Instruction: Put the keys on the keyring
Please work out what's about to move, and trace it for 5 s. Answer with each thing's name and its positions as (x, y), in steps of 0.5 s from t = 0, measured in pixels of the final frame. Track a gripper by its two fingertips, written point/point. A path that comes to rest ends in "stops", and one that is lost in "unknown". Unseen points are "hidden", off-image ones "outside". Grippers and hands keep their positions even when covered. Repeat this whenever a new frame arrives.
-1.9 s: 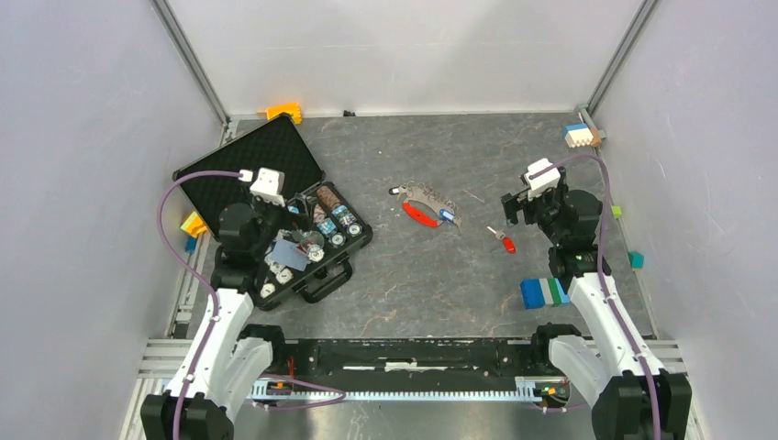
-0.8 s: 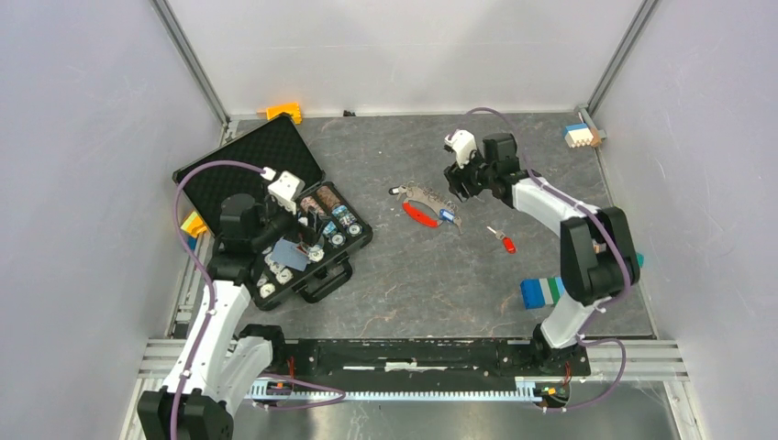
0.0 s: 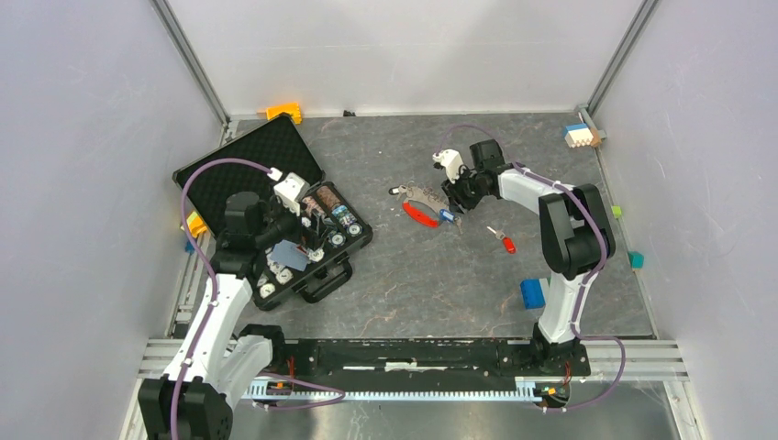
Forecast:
metal keyring holder with red handle: (422, 205) (422, 205) (425, 205) (414, 224) (409, 242) (408, 260) (414, 266) (411, 269) (408, 268) (403, 270) (407, 264)
key with blue tag: (450, 218) (450, 219) (451, 226) (424, 233) (414, 244) (413, 258) (423, 267) (416, 273) (416, 271) (408, 274) (414, 268)
robot's left gripper: (308, 206)/(334, 223) (308, 206)/(334, 223) (310, 197)/(335, 216) (362, 183)/(373, 204) (402, 212)/(405, 232) (407, 230)/(408, 241) (408, 242)/(408, 251) (409, 246)/(409, 250) (412, 248)/(412, 248) (408, 249)/(408, 249) (403, 248)/(403, 248)
robot's right gripper: (452, 209)/(457, 202) (455, 208)/(456, 207) (454, 193)/(454, 193) (428, 189)/(428, 189) (413, 229)/(413, 229) (413, 243)/(413, 243) (413, 247)/(413, 247) (412, 246)/(412, 246) stops

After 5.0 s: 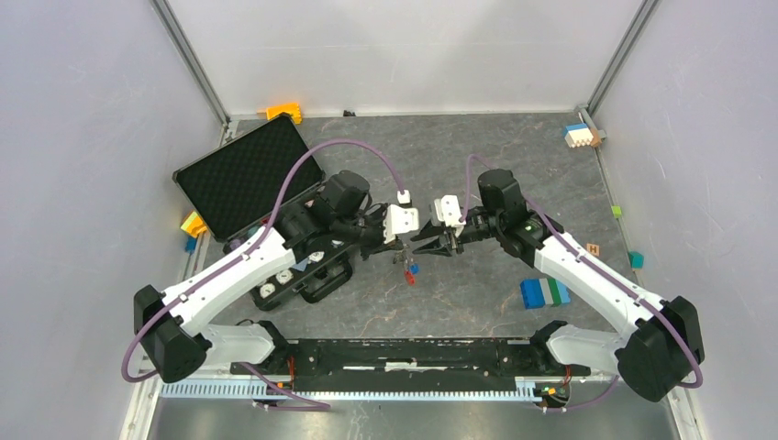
robot's left gripper: (403, 247)/(403, 247) (403, 249)/(403, 249) (403, 249)/(403, 249) (400, 249)/(400, 249) (401, 250)/(401, 250) (401, 250)/(401, 250) (401, 248)/(401, 248) (393, 216)/(396, 232) (391, 220)/(392, 237) (393, 227)/(393, 236) (396, 227)/(396, 235)
robot's right gripper: (412, 251)/(410, 241) (408, 250)/(407, 244) (407, 246)/(406, 242) (408, 248)/(407, 239) (405, 249)/(404, 242) (403, 249)/(402, 245) (402, 247)/(402, 247) (401, 239)/(401, 239) (401, 232)/(401, 232) stops

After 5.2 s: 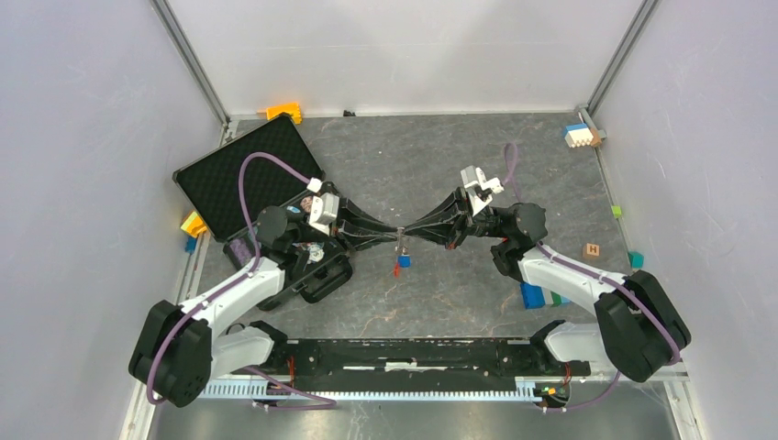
metal keyring holder with red handle: (399, 252) (401, 252) (403, 253) (403, 254) (397, 255) (398, 261) (400, 266) stops
key with blue tag: (405, 260) (407, 260) (409, 260) (409, 261) (402, 263) (403, 269) stops
robot's left gripper: (397, 229)/(397, 235) (399, 233)/(399, 235) (400, 233)/(399, 235) (400, 234)/(400, 234) (393, 238)/(393, 238) (392, 258)/(392, 258) (391, 267)/(391, 267) (402, 255)/(402, 255) (403, 254)/(403, 254) (404, 251)/(404, 251) (406, 244)/(406, 246)
robot's right gripper: (403, 227)/(403, 227) (403, 227)/(403, 227) (403, 228)/(403, 228) (403, 230)/(403, 228) (409, 251)/(409, 231) (411, 253)/(410, 239) (413, 260)/(411, 248) (407, 262)/(405, 250) (406, 257)/(406, 251) (406, 251)/(406, 251) (405, 249)/(405, 249)

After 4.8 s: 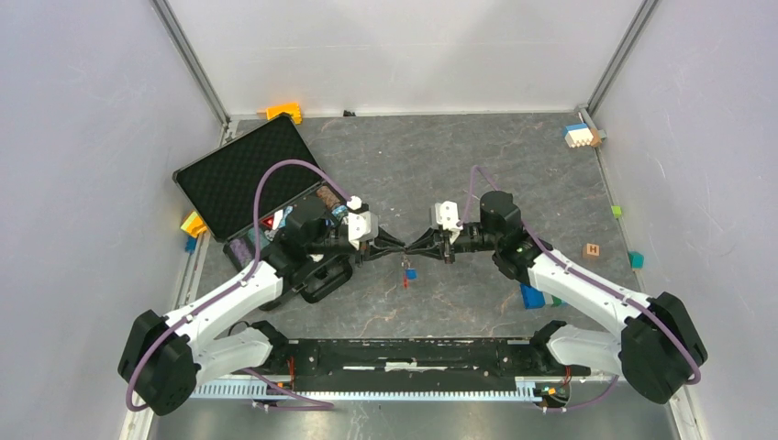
metal keyring holder with red handle: (405, 269) (402, 268) (402, 266) (401, 266) (401, 267) (401, 269) (401, 269) (396, 273) (397, 279) stops
key with blue tag: (411, 273) (408, 272) (408, 271) (407, 272) (407, 273) (407, 274) (408, 274) (402, 279) (402, 285) stops
robot's left gripper: (405, 246)/(405, 247) (400, 239)/(401, 246) (401, 243)/(401, 251) (402, 244)/(402, 249) (403, 248)/(403, 249) (404, 249)/(404, 249) (402, 248)/(402, 248) (397, 255)/(397, 255) (397, 263)/(397, 263) stops
robot's right gripper: (405, 250)/(405, 250) (405, 248)/(405, 248) (405, 246)/(405, 246) (405, 246)/(405, 246) (404, 247)/(404, 247) (404, 249)/(404, 249) (408, 259)/(408, 236) (451, 227)/(461, 204) (497, 238)/(507, 222) (504, 238)/(511, 227) (503, 240)/(507, 234)

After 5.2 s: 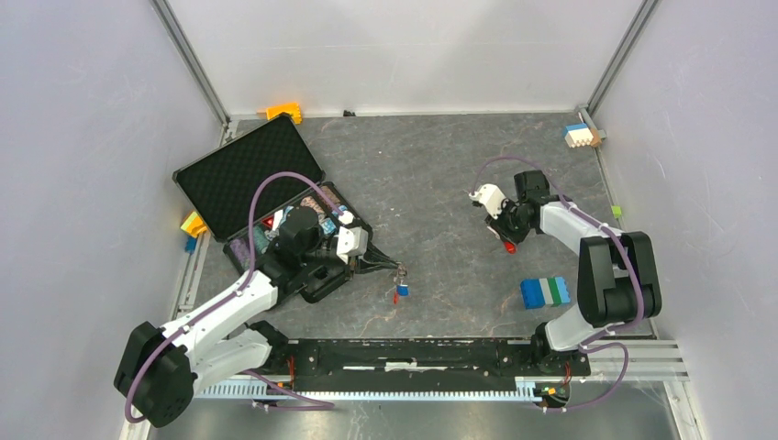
metal keyring holder with red handle: (397, 284) (397, 284) (397, 284) (397, 283) (397, 283) (397, 283) (398, 282) (399, 279) (400, 276) (401, 270) (409, 270)
key with blue tag: (402, 290) (402, 289) (402, 289) (402, 289) (402, 289) (402, 289) (403, 287) (405, 285) (406, 281) (407, 276) (415, 271)
key with red tag: (503, 239) (503, 239) (503, 239) (503, 239) (504, 239) (498, 239) (479, 245) (455, 255) (431, 263) (410, 261) (414, 261)
robot's left gripper: (398, 265)/(398, 265) (398, 265)/(398, 265) (398, 265)/(398, 265) (398, 265)/(398, 265) (398, 265)/(398, 265) (398, 265)/(398, 265) (398, 265)/(398, 265) (400, 263)/(400, 263) (402, 259)/(402, 259) (402, 253)/(402, 253) (406, 245)/(406, 245)
robot's right gripper: (504, 239)/(507, 234) (503, 236)/(505, 232) (503, 236)/(505, 233) (504, 236)/(505, 234) (505, 236)/(505, 235) (501, 235)/(501, 235) (483, 240)/(483, 240) (466, 247)/(466, 247) (429, 261)/(429, 261) (412, 253)/(412, 253) (413, 256)/(413, 256)

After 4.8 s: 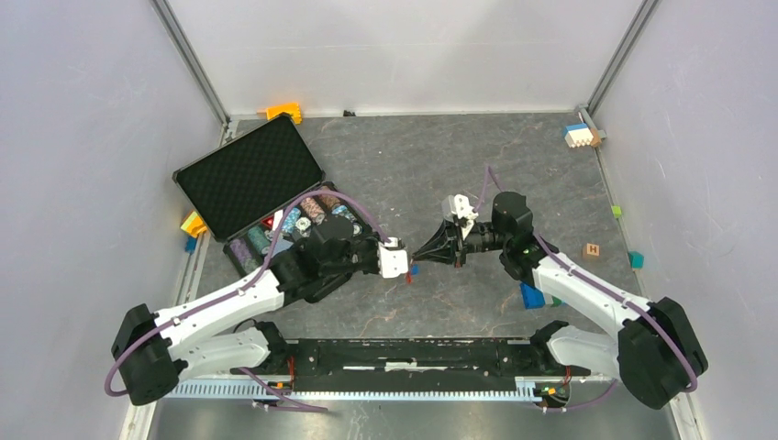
robot's left gripper: (405, 247)/(405, 247) (405, 252)/(405, 252) (406, 252)/(406, 252) (408, 258)/(408, 258) stops
robot's right gripper: (412, 256)/(412, 256) (418, 250)/(418, 250) (424, 250)/(424, 250) (428, 249)/(428, 249) (422, 259)/(422, 259) (419, 259)/(419, 259) stops

